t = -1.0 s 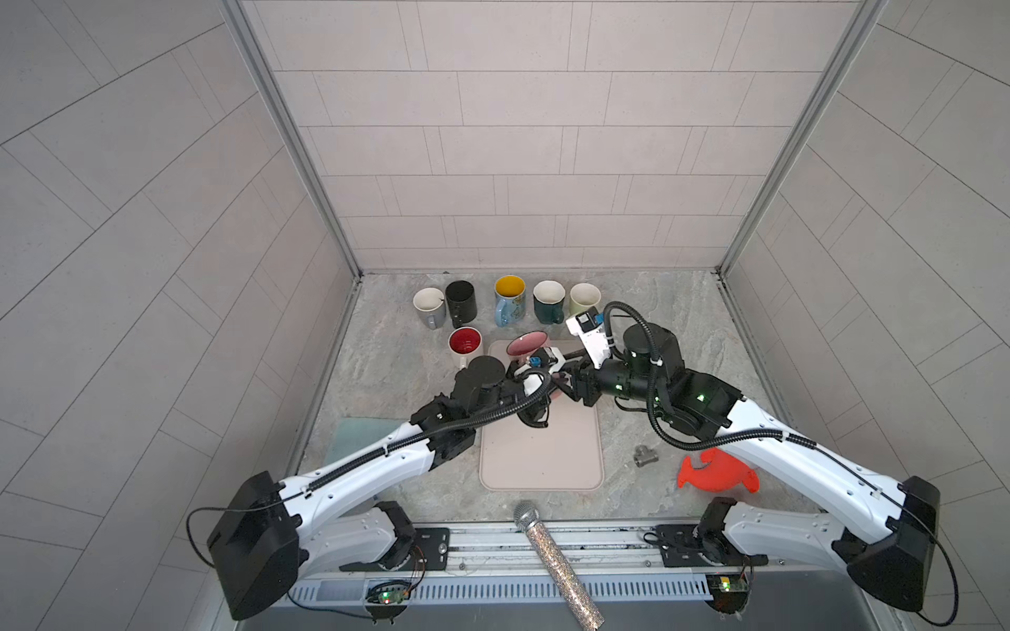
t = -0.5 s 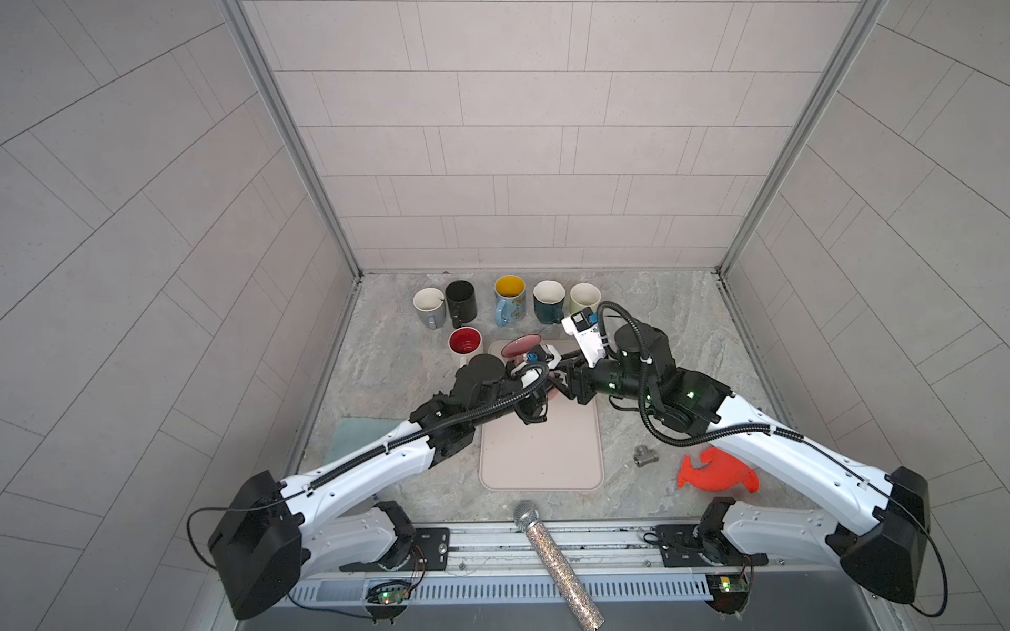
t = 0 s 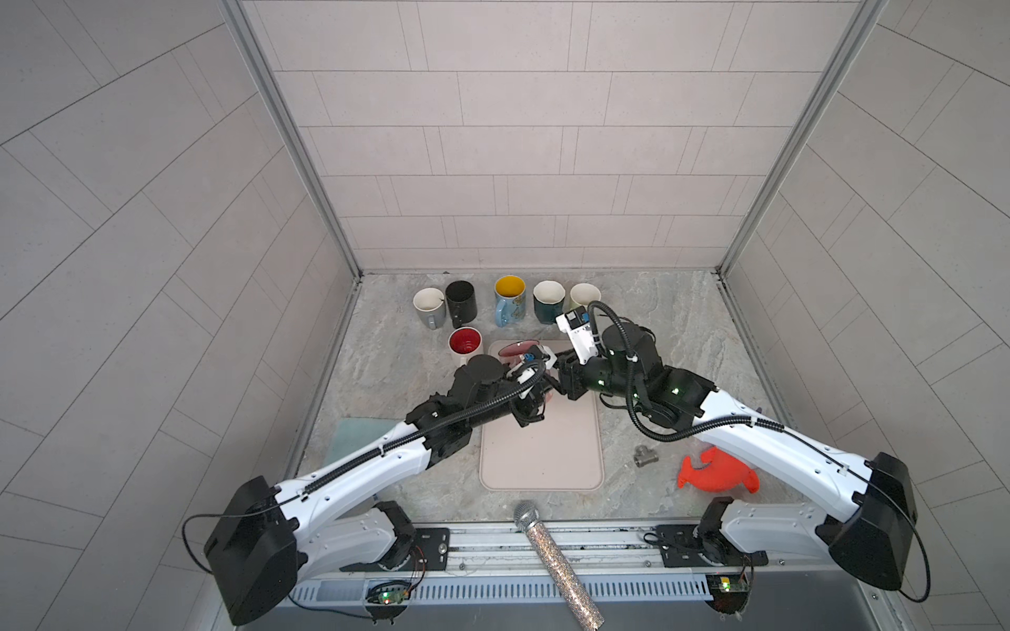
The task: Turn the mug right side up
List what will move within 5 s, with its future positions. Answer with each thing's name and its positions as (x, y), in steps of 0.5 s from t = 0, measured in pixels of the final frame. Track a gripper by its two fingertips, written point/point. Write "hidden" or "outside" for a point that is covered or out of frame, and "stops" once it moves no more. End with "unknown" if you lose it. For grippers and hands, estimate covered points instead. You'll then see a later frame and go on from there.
pink patterned mug: (524, 368) (526, 369) (516, 368) (529, 364) (549, 387) (586, 372) (625, 334) (628, 324) (622, 312) stops
left gripper: (540, 377)/(546, 382) (541, 379)/(548, 383) (535, 375)/(543, 382) (544, 368)/(555, 380) (542, 344)/(554, 358) (527, 324)/(541, 339) (486, 308)/(505, 314) (486, 315)/(502, 319) stops
right gripper: (541, 375)/(546, 363) (538, 374)/(543, 364) (533, 372)/(537, 366) (541, 368)/(544, 361) (554, 383)/(557, 374) (589, 368)/(591, 358) (627, 334)/(630, 328) (629, 326)/(633, 320) (623, 316)/(627, 311) stops

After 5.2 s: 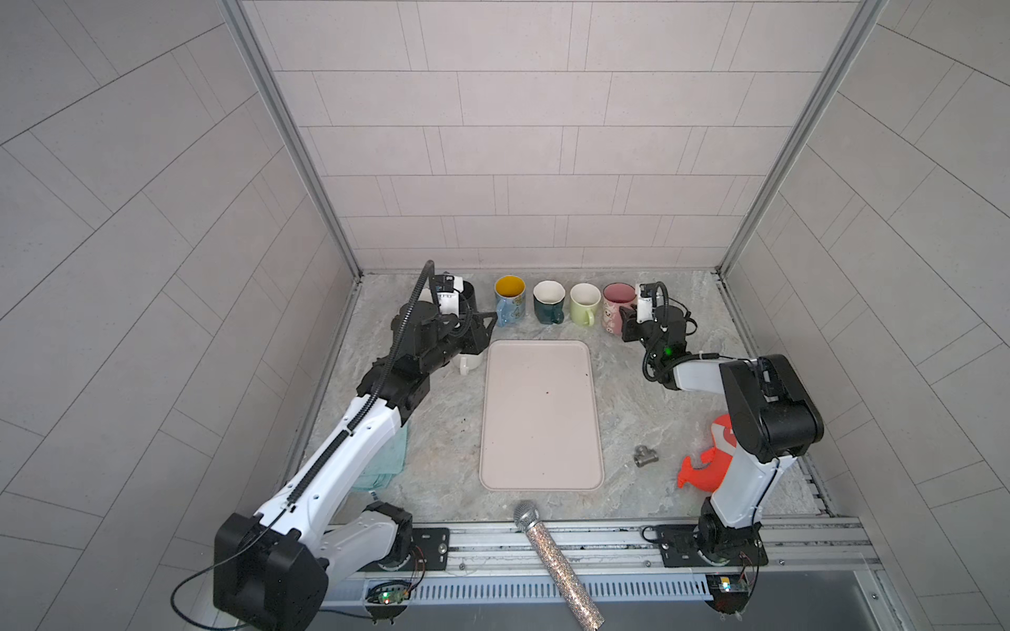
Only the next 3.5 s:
left gripper: (483, 312)/(497, 314) (466, 319)/(480, 319) (432, 338)/(448, 333) (372, 369)/(388, 371) (380, 367)/(397, 369) (405, 357)/(425, 358) (415, 353)/(436, 353) (415, 353)/(436, 353)
right gripper: (620, 311)/(627, 306) (627, 315)/(639, 310) (638, 320)/(652, 315) (645, 343)/(660, 338) (646, 353)/(662, 350) stops

